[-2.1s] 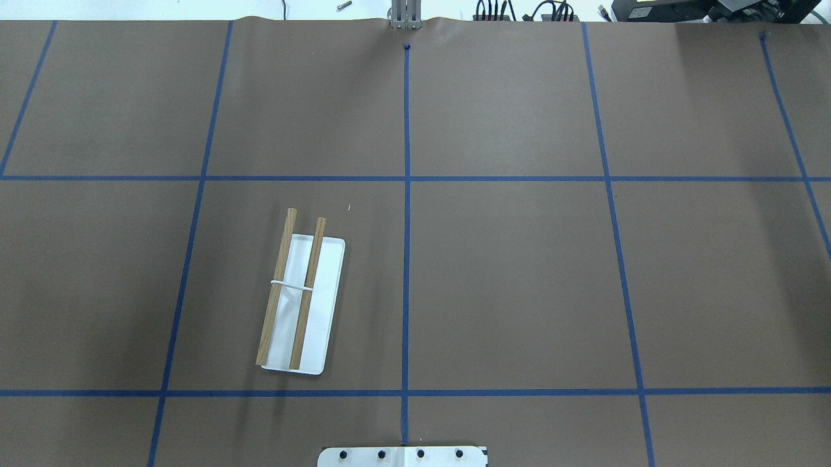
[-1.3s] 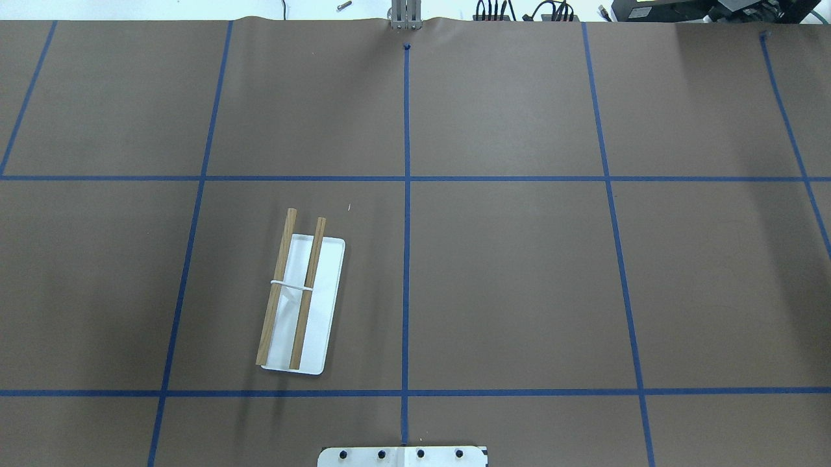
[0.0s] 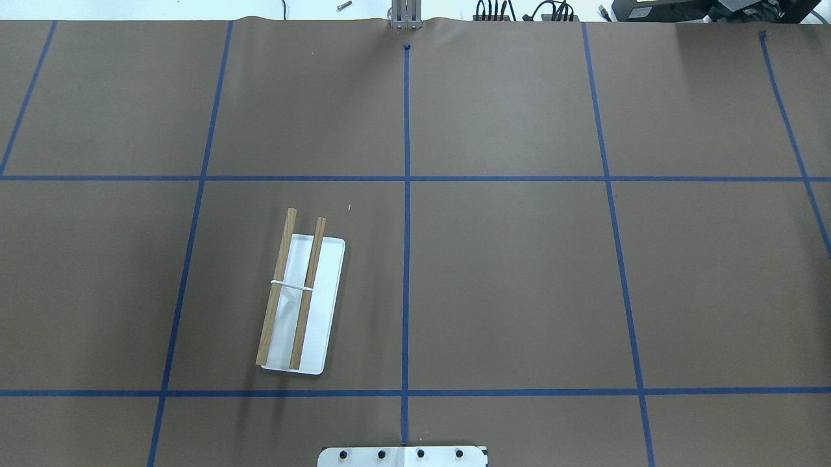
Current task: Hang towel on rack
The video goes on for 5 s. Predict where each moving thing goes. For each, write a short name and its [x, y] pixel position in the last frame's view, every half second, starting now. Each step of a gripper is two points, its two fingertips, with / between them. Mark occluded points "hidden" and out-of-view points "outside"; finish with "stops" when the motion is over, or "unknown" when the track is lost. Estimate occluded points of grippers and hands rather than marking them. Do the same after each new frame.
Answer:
grey and blue towel: hidden hidden hidden hidden hidden hidden hidden hidden [796, 155] [716, 135] [627, 132]
robot's left gripper: outside outside outside outside outside outside outside outside outside outside [45, 45]/[94, 45]
robot's right gripper: outside outside outside outside outside outside outside outside outside [777, 81]/[778, 81] [646, 89]/[647, 89]

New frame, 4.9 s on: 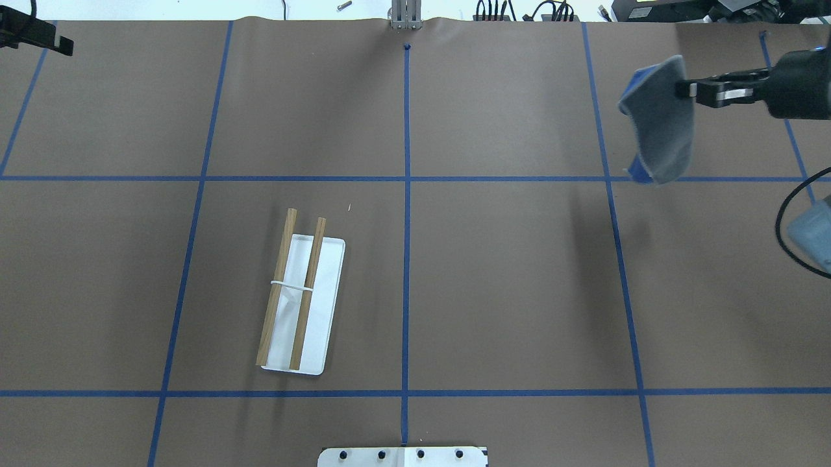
grey and blue towel: [658, 121] [549, 160] [440, 200] [405, 213] [394, 215] [392, 215] [392, 215] [391, 215] [390, 215] [387, 220] [379, 221]
robot's left gripper: [20, 42]/[70, 50] [111, 58]/[158, 41] [208, 77]/[253, 45] [269, 108]/[315, 76] [325, 151]/[362, 130] [341, 162]/[379, 141] [350, 169]/[389, 149] [360, 176]/[390, 161] [374, 171]/[377, 169] [373, 169]/[374, 169] [371, 163]/[372, 163]
robot's right gripper: [684, 86]/[685, 85] [554, 99]/[555, 98] [447, 157]/[448, 156] [400, 185]/[401, 184] [387, 190]/[388, 189] [388, 191]/[389, 190] [389, 191]/[390, 190] [388, 188]/[388, 188] [386, 188]/[387, 187] [385, 186]/[386, 185] [370, 186]/[392, 175]

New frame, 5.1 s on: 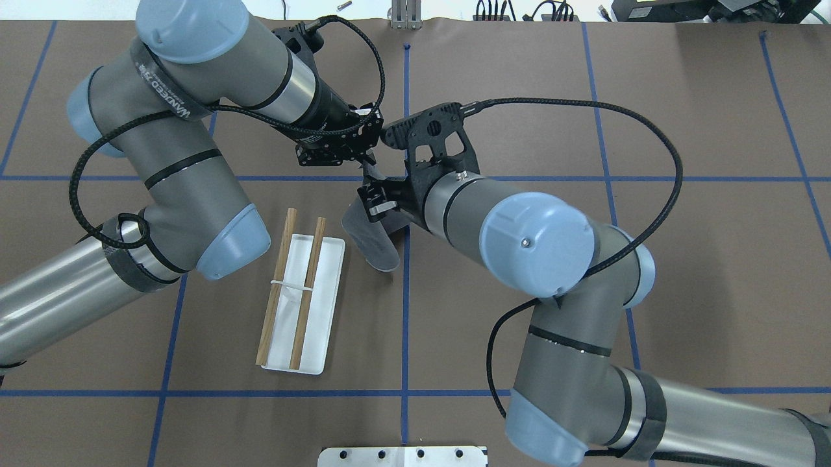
grey and blue towel: [377, 221] [380, 230] [374, 253] [334, 250] [305, 243] [293, 241] [290, 241] [292, 242] [300, 244] [308, 246] [309, 246]
robot's left gripper: [370, 162]/[371, 161] [362, 178]/[364, 177] [364, 215]/[365, 214] [304, 212]/[305, 212] [250, 207]/[251, 207] [229, 216]/[230, 216] [226, 219]/[227, 219] [219, 222]/[221, 222] [187, 205]/[229, 215] [105, 152]/[153, 173] outside
robot's right gripper: [373, 179]/[407, 165] [462, 135]/[515, 127] [568, 85]/[619, 83] [671, 69]/[719, 61] [747, 72]/[794, 61] [784, 75]/outside [815, 78]/outside [821, 81]/outside [830, 86]/outside outside outside

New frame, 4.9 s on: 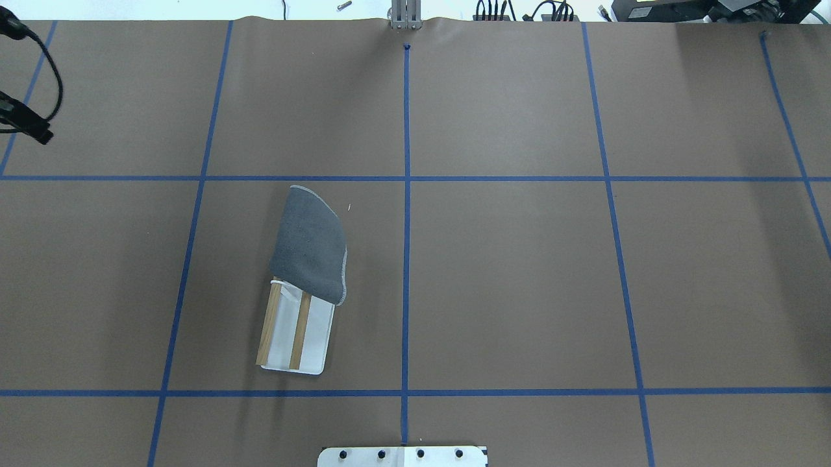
robot's left gripper: outside/[45, 139] outside outside outside outside outside stops

